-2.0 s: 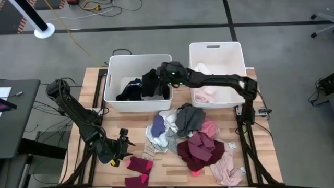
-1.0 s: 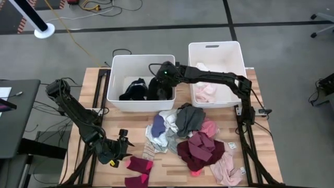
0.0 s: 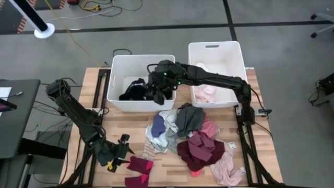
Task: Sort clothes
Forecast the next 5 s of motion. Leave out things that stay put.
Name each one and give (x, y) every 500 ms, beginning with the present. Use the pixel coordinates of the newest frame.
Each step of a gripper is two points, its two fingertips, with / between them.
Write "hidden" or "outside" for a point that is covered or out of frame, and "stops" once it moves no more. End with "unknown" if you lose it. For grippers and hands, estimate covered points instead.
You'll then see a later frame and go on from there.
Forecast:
maroon sock with pink heel: (139, 165) (139, 165) (139, 165) (139, 165) (141, 166) (142, 167) (141, 165) (141, 162) (146, 163) stops
robot's left gripper: (134, 155)/(131, 163) (141, 163)/(137, 171) (145, 166)/(140, 175) (144, 160)/(140, 169) (144, 162)/(141, 169) (141, 165)/(141, 165) (139, 162)/(138, 163) (140, 159)/(139, 161) (141, 156)/(140, 159) (142, 161)/(139, 168) (141, 161)/(141, 161)
robot's right gripper: (146, 95)/(146, 86) (150, 103)/(149, 94) (161, 118)/(160, 108) (171, 137)/(167, 127) (175, 149)/(171, 138) stops

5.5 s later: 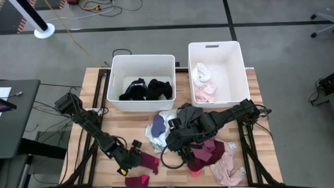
maroon sock with pink heel: (147, 161) (146, 159) (144, 155) (145, 147) (149, 138) (154, 128) (163, 116) (172, 104) (183, 91) (199, 72) (210, 68)
beige striped sock with maroon toe: (147, 163) (145, 162) (145, 160) stops
robot's left gripper: (141, 158)/(138, 164) (138, 156)/(138, 156) (138, 154)/(138, 154) (141, 150)/(141, 150) (146, 136)/(146, 136) (151, 134)/(151, 134) (150, 134)/(150, 134) (139, 117)/(139, 125) (126, 118)/(126, 126) (125, 123)/(126, 131) (127, 127)/(127, 134)
robot's right gripper: (174, 150)/(170, 140) (173, 150)/(170, 140) (173, 150)/(170, 140) (173, 151)/(169, 141) (159, 147)/(157, 137) (157, 132)/(158, 123) (159, 125)/(159, 125) (169, 108)/(169, 108) (191, 83)/(191, 83) (206, 68)/(206, 68) (215, 63)/(215, 63)

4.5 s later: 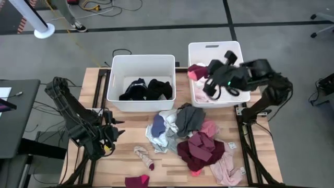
maroon sock with pink heel: (198, 72) (209, 68) (217, 69) (217, 73) (213, 81) (209, 84) (209, 87) stops
robot's left gripper: (125, 122)/(125, 130) (127, 126)/(127, 134) (127, 127)/(127, 135) (129, 129)/(129, 137) (129, 130)/(128, 138) (129, 134)/(128, 142) (129, 134)/(128, 142) (133, 145)/(131, 153) (137, 147)/(134, 155) (140, 150)/(137, 157) (140, 151)/(138, 155)
robot's right gripper: (206, 68)/(206, 68) (214, 63)/(214, 63) (221, 65)/(221, 65) (218, 67)/(218, 67) (216, 79)/(216, 79) (211, 81)/(212, 80) (211, 80)/(216, 75) (216, 75)/(221, 69) (213, 89)/(214, 81) (203, 112)/(201, 103) (187, 138)/(183, 129)

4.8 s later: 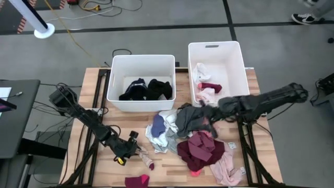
beige striped sock with maroon toe: (145, 157) (145, 158) (145, 158) (147, 160) (150, 159) (153, 149) (155, 142) (154, 139) stops
robot's left gripper: (141, 150)/(139, 154) (140, 154)/(140, 154) (142, 153)/(140, 156) (143, 157)/(141, 160) (147, 157)/(147, 157) (151, 143)/(151, 143) (154, 136)/(154, 136) (155, 132)/(155, 133) (156, 131)/(156, 132) stops
robot's right gripper: (191, 131)/(188, 121) (180, 148)/(177, 139) (175, 155)/(172, 146) (171, 159)/(167, 150) (169, 164)/(165, 154) (163, 160)/(160, 150) (160, 149)/(159, 140) (158, 149)/(157, 140) (155, 147)/(154, 138) (153, 141)/(153, 139) (154, 141)/(154, 141)

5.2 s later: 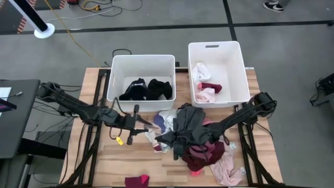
beige striped sock with maroon toe: (154, 138) (156, 126) (156, 102) (158, 78) (154, 76) (151, 81) (152, 81) (165, 72) (196, 69) (208, 82) (213, 91)
robot's left gripper: (153, 125)/(152, 130) (147, 124)/(145, 132) (141, 137)/(138, 145) (143, 147)/(139, 154) (145, 149)/(142, 156) (145, 149)/(141, 156) (142, 148)/(139, 156) (135, 143)/(133, 151) stops
robot's right gripper: (155, 139)/(155, 139) (158, 124)/(158, 124) (157, 96)/(157, 96) (157, 70)/(157, 70) (153, 68)/(153, 68) (151, 77)/(151, 77) (151, 80)/(151, 80) (166, 67)/(166, 67) (201, 64)/(201, 64) (212, 75)/(212, 75) (216, 85)/(217, 84)

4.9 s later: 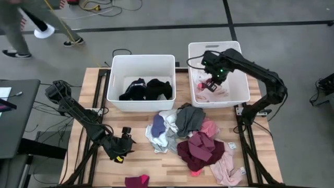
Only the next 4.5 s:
pale blue sock: (156, 137) (156, 137) (156, 137) (156, 137) (156, 137) (157, 137) (157, 136) (150, 134) (149, 136) (149, 138)
robot's left gripper: (136, 144)/(134, 151) (136, 144)/(134, 151) (141, 146)/(138, 153) (146, 142)/(143, 149) (151, 135)/(150, 141) (152, 138)/(152, 138) (151, 136)/(151, 136) (146, 130)/(146, 130) (146, 134)/(146, 134) (148, 135)/(148, 135)
robot's right gripper: (216, 84)/(217, 83) (211, 84)/(216, 79) (205, 79)/(210, 73) (196, 108)/(197, 99) (189, 132)/(187, 122) (184, 145)/(182, 135) (175, 152)/(172, 142) (166, 149)/(164, 139) (157, 137)/(158, 127) (154, 143)/(153, 133)

